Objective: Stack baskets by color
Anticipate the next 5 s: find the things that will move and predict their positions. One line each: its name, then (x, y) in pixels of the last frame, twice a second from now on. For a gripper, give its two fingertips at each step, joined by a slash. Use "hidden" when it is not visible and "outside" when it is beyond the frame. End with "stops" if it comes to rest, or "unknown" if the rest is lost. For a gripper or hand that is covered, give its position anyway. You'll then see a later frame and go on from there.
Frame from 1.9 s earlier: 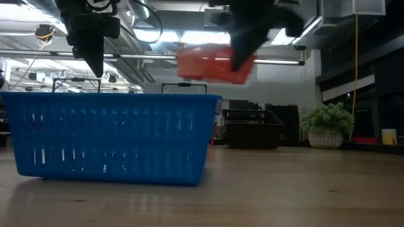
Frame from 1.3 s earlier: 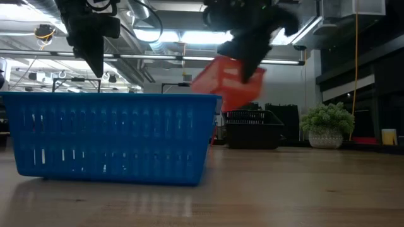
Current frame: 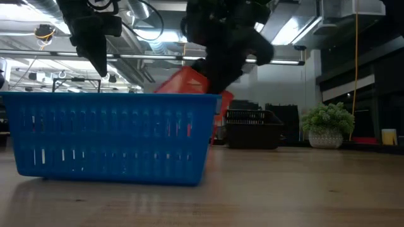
orange plastic basket: (193, 96) (190, 122) (188, 137) (188, 137) (188, 137) (188, 137) (188, 137) (188, 137) (188, 137) (190, 131) (200, 101)
black plastic basket: (252, 124) (252, 124) (252, 124) (252, 124) (252, 127) (252, 133) stops
robot's left gripper: (107, 76)/(107, 74) (107, 76)/(107, 74) (108, 75)/(109, 74) (108, 76)/(109, 74) (108, 76)/(109, 74) (108, 76)/(109, 75) (117, 74)/(118, 73) (151, 104)/(148, 104) (160, 102)/(155, 102) (160, 122)/(155, 122) (158, 146)/(156, 146)
robot's right gripper: (205, 107)/(204, 107) (198, 103)/(193, 102) (256, 113)/(253, 113) (245, 109)/(244, 107) (239, 108)/(238, 107) (234, 118)/(234, 116) (223, 113)/(223, 115) (270, 100)/(269, 107) (323, 108)/(322, 113) (316, 82)/(314, 89) (314, 83)/(313, 89)

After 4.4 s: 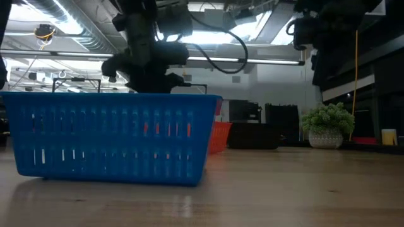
orange plastic basket: (188, 137) (198, 107) (202, 85) (189, 106) (189, 130) stops
robot's left gripper: (162, 117)/(157, 117) (159, 144)/(153, 145) (191, 83)/(191, 83) (184, 108)/(184, 108) (184, 118)/(184, 118) (177, 114)/(177, 114) (117, 99)/(117, 98) (111, 104)/(115, 104) (106, 119)/(112, 119) (102, 135)/(108, 134) (117, 101)/(117, 101)
robot's right gripper: (315, 85)/(313, 91) (315, 83)/(313, 88) (314, 84)/(313, 89) (315, 84)/(313, 89) (315, 84)/(313, 89) (316, 84)/(314, 90) (319, 89)/(317, 94) (332, 113)/(331, 117) stops

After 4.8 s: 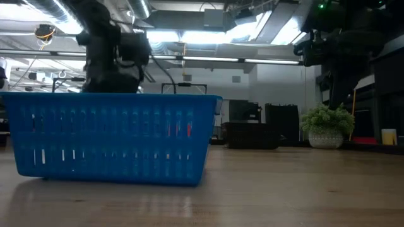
robot's left gripper: (103, 131)/(103, 131) (135, 62)/(135, 62) (114, 87)/(114, 87) (121, 110)/(121, 110) (123, 111)/(123, 111) (127, 110)/(125, 111) (139, 95)/(138, 95) (153, 94)/(156, 94) (153, 105)/(157, 105) (151, 115)/(155, 115) (152, 115)/(152, 115)
robot's right gripper: (332, 113)/(330, 117) (332, 113)/(330, 117) (331, 113)/(330, 117) (330, 112)/(328, 116) (328, 111)/(326, 115) (325, 110)/(323, 114) stops

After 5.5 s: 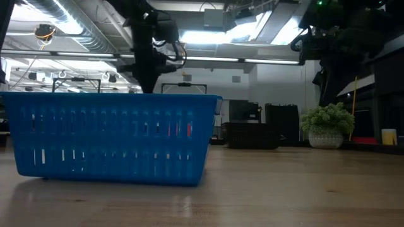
blue plastic basket: (111, 137) (111, 137) (111, 137) (111, 137) (111, 137) (111, 137) (114, 123) (120, 99) (125, 75) (118, 92) (115, 112)
robot's left gripper: (151, 97)/(151, 97) (145, 100)/(145, 100) (141, 112)/(144, 113) (158, 101)/(163, 99) (135, 90)/(131, 87) (152, 98)/(146, 94) (155, 129)/(150, 127) (149, 127)/(149, 127) (142, 70)/(142, 70) (124, 97)/(124, 97) (125, 119)/(125, 119)
robot's right gripper: (323, 110)/(320, 113) (323, 110)/(320, 113) (324, 110)/(320, 113) (325, 110)/(321, 114) (330, 111)/(327, 115) (338, 106)/(337, 113) (342, 107)/(340, 114) (345, 109)/(343, 115) (344, 109)/(341, 115) (339, 107)/(336, 113) (339, 107)/(337, 113)

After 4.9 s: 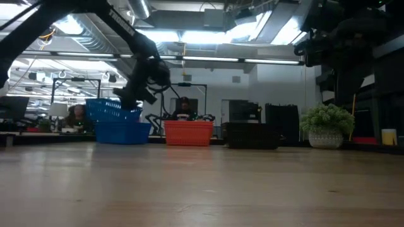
orange plastic basket: (189, 132) (189, 132) (189, 132) (189, 132) (186, 132) (181, 132) stops
orange plastic basket: (189, 134) (189, 134) (189, 134) (189, 134) (186, 134) (181, 134) stops
blue plastic basket: (114, 111) (122, 118) (121, 126) (120, 131) (121, 131) (125, 131) (125, 131) (125, 131) (125, 131) stops
robot's left gripper: (123, 118)/(123, 118) (130, 122)/(130, 122) (130, 122)/(130, 121) (132, 107)/(133, 107) (130, 112)/(130, 110) (117, 131)/(117, 131) (116, 124)/(116, 124) (120, 125)/(120, 125) (109, 129)/(109, 129) (107, 127)/(107, 127) (122, 99)/(122, 99)
robot's right gripper: (339, 107)/(337, 113) (337, 108)/(336, 114) (337, 108)/(336, 114) (337, 108)/(336, 114) (337, 108)/(336, 114) (333, 106)/(332, 113) (331, 106)/(331, 112) (331, 106)/(331, 112) (331, 105)/(330, 112) (294, 100)/(294, 105) (254, 132)/(254, 132)

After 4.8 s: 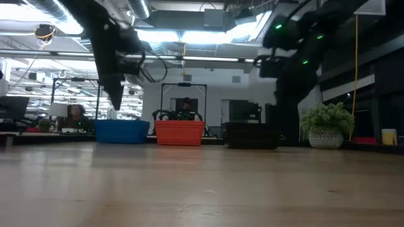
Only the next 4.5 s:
robot's left gripper: (119, 111)/(119, 111) (124, 94)/(124, 94) (125, 94)/(125, 94) (127, 92)/(127, 92) (130, 86)/(130, 86) (130, 86)/(130, 86) (130, 86)/(130, 86) (116, 76)/(116, 76) (113, 59)/(113, 59) (110, 61)/(110, 61)
robot's right gripper: (271, 127)/(271, 128) (248, 141)/(249, 140) (244, 138)/(245, 137) (240, 130)/(241, 130) (231, 126)/(232, 125) (229, 135)/(230, 134) (227, 134)/(228, 133) (251, 77)/(248, 83) (292, 18)/(286, 27) (321, 54)/(313, 61)

